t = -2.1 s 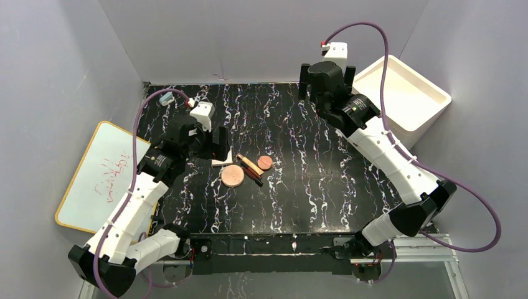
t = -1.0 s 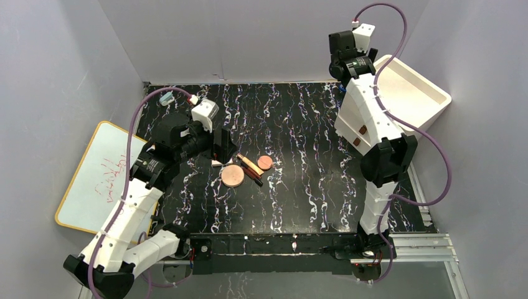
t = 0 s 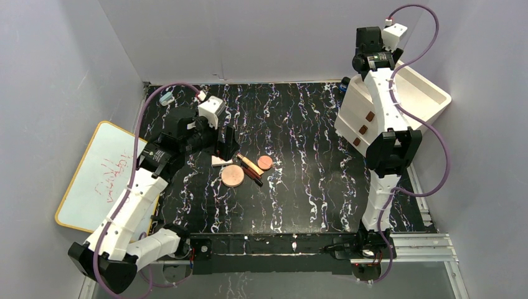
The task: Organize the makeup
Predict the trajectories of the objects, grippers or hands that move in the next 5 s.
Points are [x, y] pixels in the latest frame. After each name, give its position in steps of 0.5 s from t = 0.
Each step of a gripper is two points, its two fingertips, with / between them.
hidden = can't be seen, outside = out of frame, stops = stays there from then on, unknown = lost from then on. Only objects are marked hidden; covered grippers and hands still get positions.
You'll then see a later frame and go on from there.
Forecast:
cream drawer organizer: [391, 111] [391, 111] [385, 111] [363, 112] stops
cream drawer with brown handle: [386, 112] [386, 112] [380, 113] [361, 114] stops
cream drawer with brown handle: [376, 126] [376, 126] [371, 126] [351, 128] stops
robot's left gripper: [219, 134]/[240, 145] [220, 132]/[241, 144] [227, 128]/[247, 139] [254, 126]/[272, 137] [299, 143]/[317, 158] [309, 129]/[329, 144] [321, 134]/[338, 148] [338, 127]/[352, 138] [344, 129]/[355, 136] [350, 123]/[356, 127] [349, 122]/[356, 126]
robot's right gripper: [374, 64]/[389, 72] [371, 67]/[376, 69] [361, 70]/[364, 71] [336, 73]/[339, 75] [336, 74]/[338, 76] [320, 68]/[337, 78] [346, 56]/[367, 68] [389, 79]/[407, 94] [405, 100]/[420, 115] [406, 108]/[419, 122] [402, 112]/[406, 116]

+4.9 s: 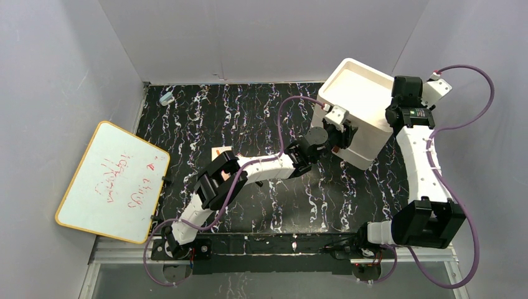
cream drawer organizer: [363, 113] [359, 111] [351, 110] [326, 111] [322, 111] [320, 111] [320, 111] [318, 107] [315, 100] [314, 94] [314, 94]
cream drawer with brown handle: [360, 115] [355, 112] [347, 110] [322, 111] [319, 111] [317, 111] [317, 111] [306, 113] [297, 116] stops
cream drawer with brown handle: [352, 130] [349, 127] [342, 126] [321, 127] [317, 127] [315, 127] [315, 126] [312, 123] [310, 117] [309, 112] [309, 112]
robot's left gripper: [349, 122]/[356, 126] [335, 127]/[335, 127] [307, 114]/[326, 126] [306, 118]/[322, 129] [294, 119]/[307, 125] [301, 119]/[308, 123] [303, 119]/[303, 119] [290, 126]/[290, 126] [280, 132]/[280, 132] [254, 131]/[276, 140] [264, 155]/[271, 157]
robot's right gripper: [401, 110]/[409, 119] [399, 112]/[400, 114] [381, 113]/[383, 114] [359, 113]/[361, 114] [355, 113]/[357, 114] [354, 112]/[356, 114] [353, 111]/[356, 113] [352, 105]/[355, 106] [351, 94]/[353, 96] [349, 89]/[352, 90] [350, 89]/[352, 90]

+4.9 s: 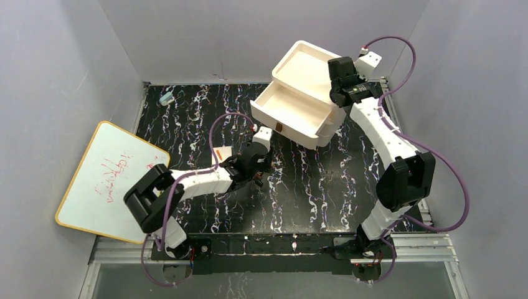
small round pink compact: hidden hidden hidden [257, 140] hidden hidden [281, 114] stops
robot's left gripper: [263, 155]/[270, 157] [266, 162]/[271, 163] [266, 162]/[266, 162] [256, 135]/[256, 135] [276, 101]/[276, 101] [282, 109]/[295, 114] [242, 109]/[260, 113] [223, 161]/[234, 163] [232, 175]/[240, 176] [239, 177]/[240, 177] [236, 168]/[236, 168]

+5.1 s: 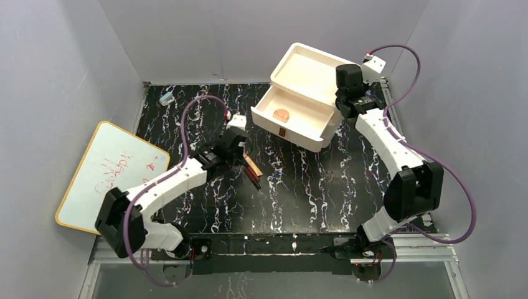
cream drawer with brown handle: [296, 116] [296, 116] [296, 116] [296, 116] [296, 116] [297, 116] [300, 111] [309, 100] stops
small round pink compact: [281, 114] [281, 114] [283, 115] [290, 118] [290, 118] [290, 118] [293, 113] [299, 104] hidden hidden hidden
large round peach compact: hidden [254, 117] [280, 102] [283, 109] [283, 109] [283, 109] [287, 105] [293, 97] hidden hidden hidden
robot's left gripper: [236, 153]/[236, 153] [256, 106]/[256, 106] [282, 106]/[282, 106] [274, 102]/[290, 109] [248, 118]/[265, 125] [260, 130]/[275, 136] [273, 119]/[287, 124] [288, 103]/[301, 108] [292, 104]/[305, 109] [291, 110]/[303, 115] [294, 119]/[304, 123]

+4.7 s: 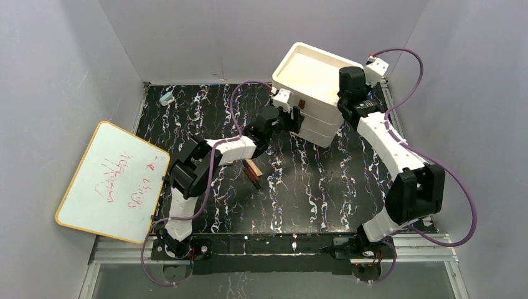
cream drawer with brown handle: [309, 112] [309, 112] [309, 112] [302, 118] [296, 126] [294, 130] stops
dark red lip gloss with black cap: [252, 178] [252, 178] [252, 178] [252, 178] [252, 178] [252, 178] [252, 178] [251, 180] [247, 183] [243, 185] [241, 185]
robot's left gripper: [292, 112]/[304, 116] [296, 117]/[301, 119] [296, 119]/[296, 119] [283, 128]/[283, 128] [273, 141]/[273, 141] [246, 147]/[265, 150] [249, 148]/[259, 148] [249, 153]/[257, 152] [246, 147]/[256, 145] [241, 159]/[251, 157] [244, 160]/[254, 158]

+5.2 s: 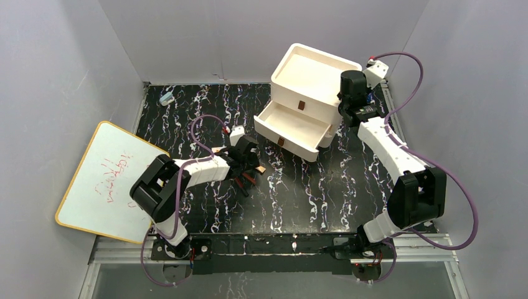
beige makeup tube: [252, 164] [255, 159] [248, 147] [258, 116] [278, 113] [284, 120] [285, 128] stops
square white makeup palette: [222, 156] [222, 156] hidden [222, 156] [222, 156] [222, 156] [222, 156] [222, 156] [222, 156] [224, 148] [224, 135]
robot's left gripper: [245, 162]/[255, 160] [256, 155]/[256, 155] [249, 143]/[249, 143] [256, 112]/[256, 112] [278, 112]/[279, 111] [277, 114]/[287, 105] [224, 102]/[249, 96] [207, 148]/[229, 148] [210, 159]/[232, 158] [219, 153]/[232, 152] [226, 108]/[243, 107]

